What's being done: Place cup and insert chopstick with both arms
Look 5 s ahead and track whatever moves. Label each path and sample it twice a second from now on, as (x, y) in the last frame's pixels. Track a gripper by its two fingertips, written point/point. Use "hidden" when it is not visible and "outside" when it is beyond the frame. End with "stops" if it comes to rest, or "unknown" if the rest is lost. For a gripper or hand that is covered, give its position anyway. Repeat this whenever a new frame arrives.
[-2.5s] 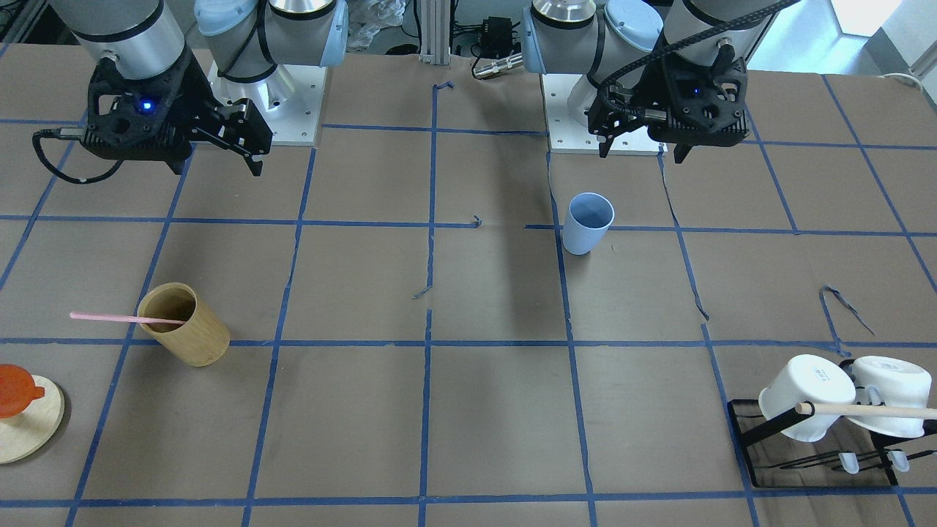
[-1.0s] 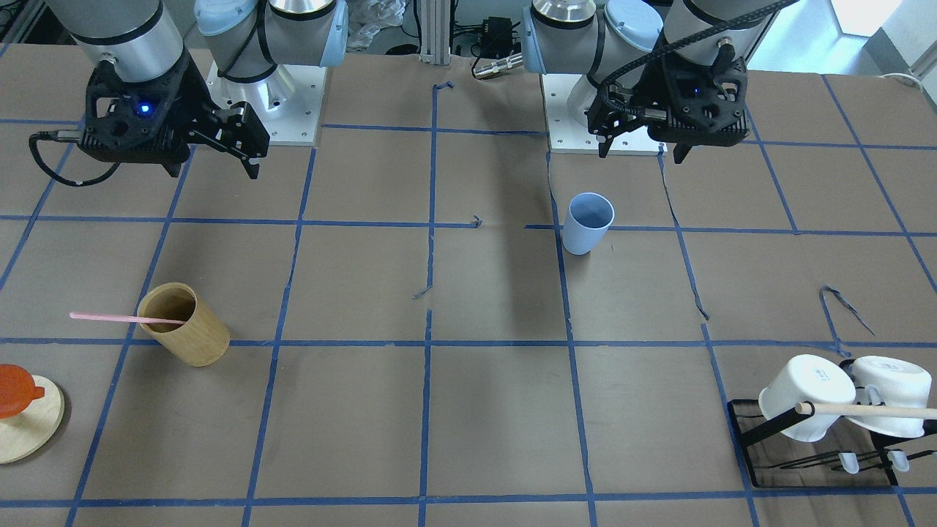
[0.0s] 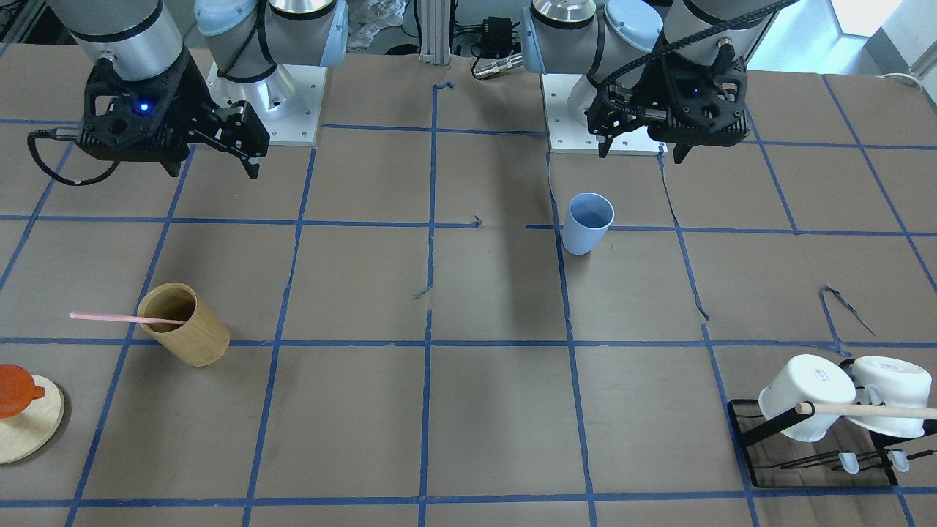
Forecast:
robot's left gripper: (673, 157)/(605, 152) (668, 157)/(600, 152) (645, 156)/(583, 151) (615, 160)/(562, 155) (589, 174)/(540, 168) (581, 185)/(542, 180) (578, 187)/(550, 184) (585, 197)/(556, 194) (581, 198)/(559, 196) (575, 198)/(562, 197) (572, 199)/(570, 199)
robot's right gripper: (254, 174)/(183, 171) (240, 184)/(167, 179) (163, 223)/(91, 210) (125, 258)/(59, 241) (125, 294)/(64, 276) (132, 318)/(82, 305) (113, 331)/(73, 319) (104, 335)/(77, 327) (93, 335)/(77, 331) (90, 335)/(79, 332) (81, 334)/(76, 332)

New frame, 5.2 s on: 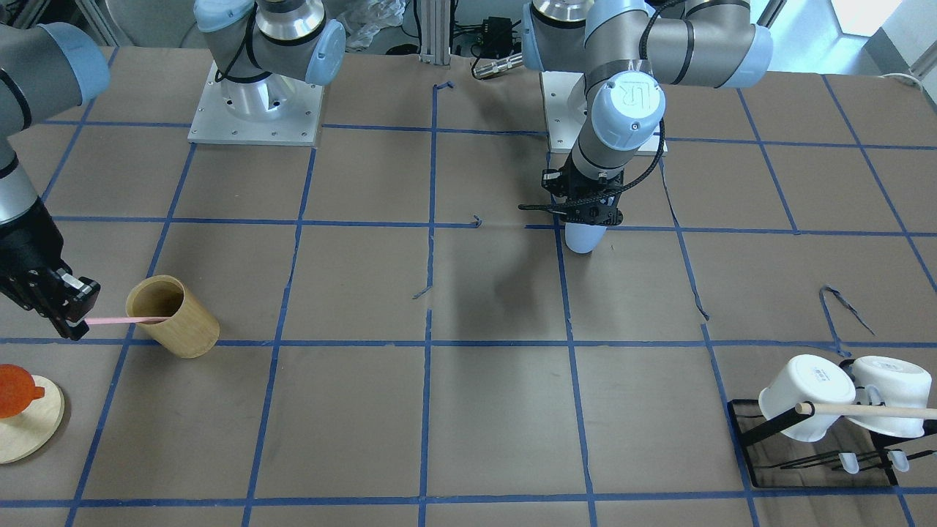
light blue cup: (586, 222) (561, 239) (526, 244) (484, 243) (443, 242) (426, 242) stops
pink chopstick: (127, 319) (116, 314) (124, 296) (144, 270) (164, 245) (201, 232) (248, 226) (314, 221) (386, 216) (401, 223) (404, 232)
robot's left gripper: (573, 201)/(571, 201) (556, 212)/(554, 212) (478, 236)/(477, 236) (429, 225)/(427, 225) (418, 219)/(417, 219) (447, 226)/(415, 233) (500, 221)/(440, 227) (614, 194)/(544, 187) (657, 190)/(586, 181) (667, 197)/(595, 190) (667, 191)/(595, 184)
robot's right gripper: (78, 334)/(72, 333) (66, 333)/(60, 332) (29, 308)/(22, 306) outside (75, 253)/(68, 252) (168, 243)/(160, 242) (204, 237)/(196, 235) (280, 224)/(273, 222) (360, 214)/(353, 212) (385, 217)/(379, 215) (386, 219)/(380, 217)

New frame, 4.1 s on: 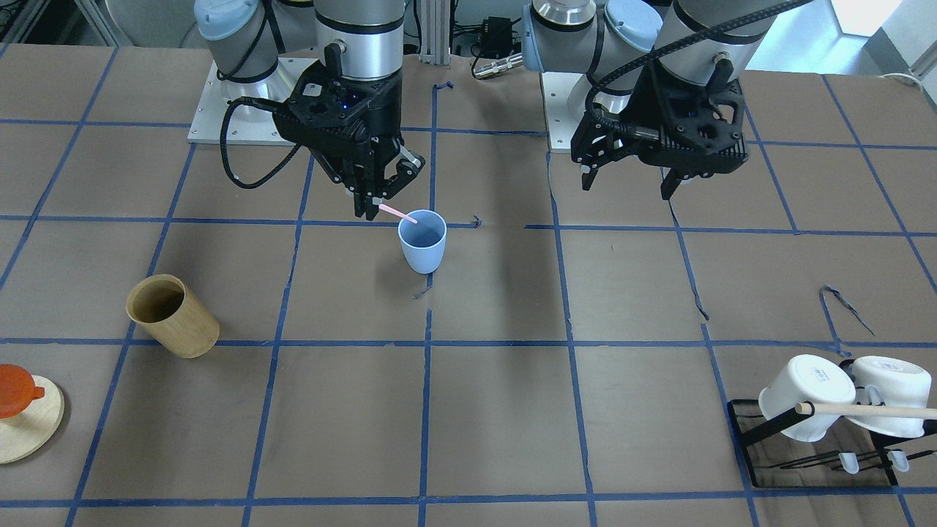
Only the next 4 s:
pink chopstick: (400, 215) (402, 224) (404, 233) (405, 239) (401, 237) stops
robot's right gripper: (368, 215)/(361, 213) (386, 217)/(380, 215) (386, 219)/(379, 216) (404, 218)/(356, 201) (379, 214)/(315, 193) (316, 194)/(245, 187) (250, 176)/(178, 172) (242, 164)/(169, 162) (243, 158)/(170, 160)

